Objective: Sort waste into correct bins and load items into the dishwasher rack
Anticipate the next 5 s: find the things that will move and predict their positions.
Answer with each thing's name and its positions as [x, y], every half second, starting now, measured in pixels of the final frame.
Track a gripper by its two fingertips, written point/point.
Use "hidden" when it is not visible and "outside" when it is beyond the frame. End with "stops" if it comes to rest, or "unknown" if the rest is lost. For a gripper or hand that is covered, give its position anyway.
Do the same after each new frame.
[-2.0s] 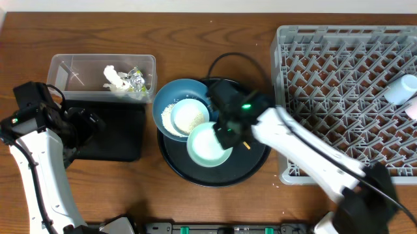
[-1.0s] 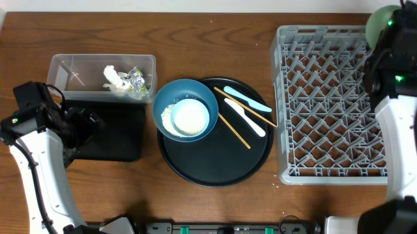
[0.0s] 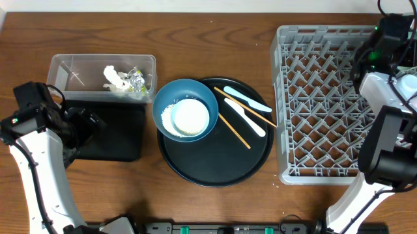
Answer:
pale green bowl: hidden [410, 52] [396, 58] [378, 68] hidden hidden [378, 68] stops
robot's left gripper: [75, 154]/[101, 129] [75, 154]/[101, 129] [75, 154]/[101, 129] [75, 154]/[101, 129] [75, 154]/[101, 129] [77, 151]/[104, 127] [143, 105]/[176, 101] [184, 101]/[213, 105] [193, 111]/[214, 115] [201, 117]/[214, 120] [204, 122]/[207, 123]
robot's right gripper: outside outside [392, 49]/[404, 48] [377, 50]/[401, 47] [358, 54]/[391, 52] [295, 93]/[322, 93] [284, 105]/[310, 104] [284, 108]/[311, 108] [286, 109]/[313, 108] stops

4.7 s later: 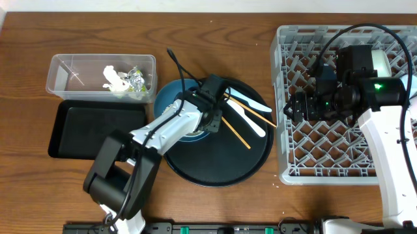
small light blue bowl: [190, 117] [188, 115] [182, 104] [157, 108] [131, 111] [120, 112] [119, 111] [118, 110] [116, 109] [113, 109] [112, 107]
white rice: [184, 120] [184, 120] hidden hidden [119, 120] [118, 123] [117, 128] [116, 133] stops
robot's left gripper: [200, 121]/[211, 123] [205, 120]/[206, 120] [202, 113]/[202, 114] [169, 108]/[170, 108] [138, 101]/[139, 101] [118, 103]/[118, 103] [114, 101]/[114, 100] [113, 100]/[113, 99] [113, 101]/[113, 101] [108, 98]/[108, 98] [106, 96]/[106, 95]

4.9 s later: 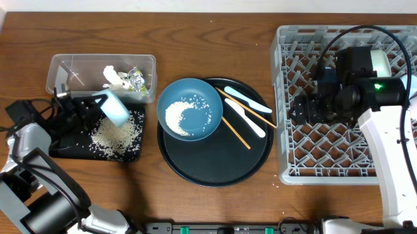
small light blue bowl: [112, 108] [113, 103] [132, 103] [162, 106] [193, 109] [198, 116] [198, 116] [198, 116] [198, 116] [209, 91] [220, 67]
robot's left gripper: [107, 96]/[107, 96] [108, 93]/[108, 93] [153, 104]/[154, 104] [193, 99]/[194, 99] [200, 107]/[206, 108] [174, 108]/[187, 108] [103, 135]/[119, 126] [97, 139]/[113, 128] stops
robot's right gripper: [291, 114]/[318, 114] [291, 114]/[318, 113] [291, 113]/[318, 112] [291, 113]/[318, 112] [291, 113]/[318, 112] [288, 108]/[315, 106] [219, 105]/[242, 88] [197, 111]/[214, 99] [203, 112]/[211, 107] [207, 109]/[207, 109] [218, 72]/[218, 72]

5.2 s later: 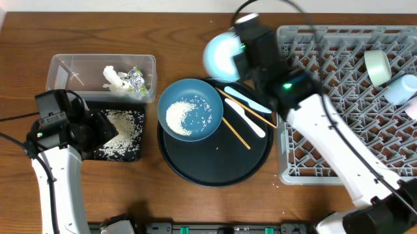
small light blue bowl: [224, 57] [332, 26] [392, 33] [377, 45] [366, 50] [350, 55] [334, 60] [334, 60] hidden hidden [334, 60]
robot's left gripper: [97, 139]/[113, 128] [97, 139]/[113, 128] [97, 139]/[113, 128] [97, 139]/[113, 128] [97, 139]/[113, 128] [97, 139]/[113, 128] [97, 139]/[113, 128] [96, 140]/[114, 128] [128, 120]/[150, 114] [198, 110]/[220, 117] [202, 124]/[218, 131]
robot's right gripper: [255, 45]/[255, 45] [373, 21]/[373, 21] [400, 32]/[400, 32] [387, 41]/[387, 41] [369, 39]/[369, 39] [350, 42]/[350, 42] [306, 61]/[327, 53] [286, 67]/[312, 60] [281, 88]/[315, 84] [300, 93]/[336, 94] [300, 94]/[336, 94]

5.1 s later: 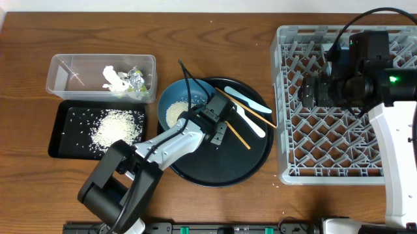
large dark blue bowl: [190, 109] [182, 111] [174, 112] [152, 118] [126, 124] [117, 120] [120, 110] [121, 107] [121, 107] [118, 106] [114, 105]
clear plastic bin: [102, 78] [102, 78] [102, 78] [102, 78] [102, 78] [102, 75] [103, 69] stops
robot's left gripper: [203, 125]/[216, 130] [208, 125]/[210, 126] [205, 123]/[205, 123] [182, 119]/[183, 119] [150, 112]/[151, 112] [127, 105]/[127, 104] [115, 94]/[115, 94] [114, 93]/[114, 93] [114, 93]/[114, 93] [111, 92]/[111, 91] [107, 90]/[107, 90]

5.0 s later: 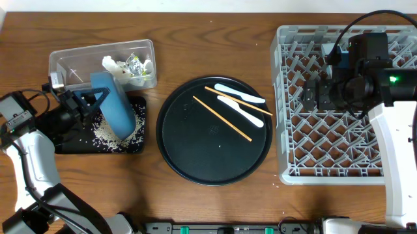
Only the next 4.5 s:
large dark blue bowl: [114, 105] [124, 99] [172, 101] [198, 119] [209, 128] [210, 129] [210, 129] [208, 130] [225, 102] [306, 53]
robot's left gripper: [107, 90]/[107, 90] [121, 86]/[121, 86] [188, 97]/[188, 97] [224, 123]/[224, 123] [195, 116]/[217, 121] [121, 138]/[146, 130] [104, 144]/[128, 131] stops
robot's right gripper: [302, 98]/[339, 99] [302, 99]/[339, 99] [302, 98]/[338, 99] [302, 99]/[338, 100] [301, 93]/[337, 92] [251, 97]/[280, 86] [235, 113]/[249, 110] [236, 124]/[236, 124] [261, 92]/[261, 92] [363, 57]/[363, 57]

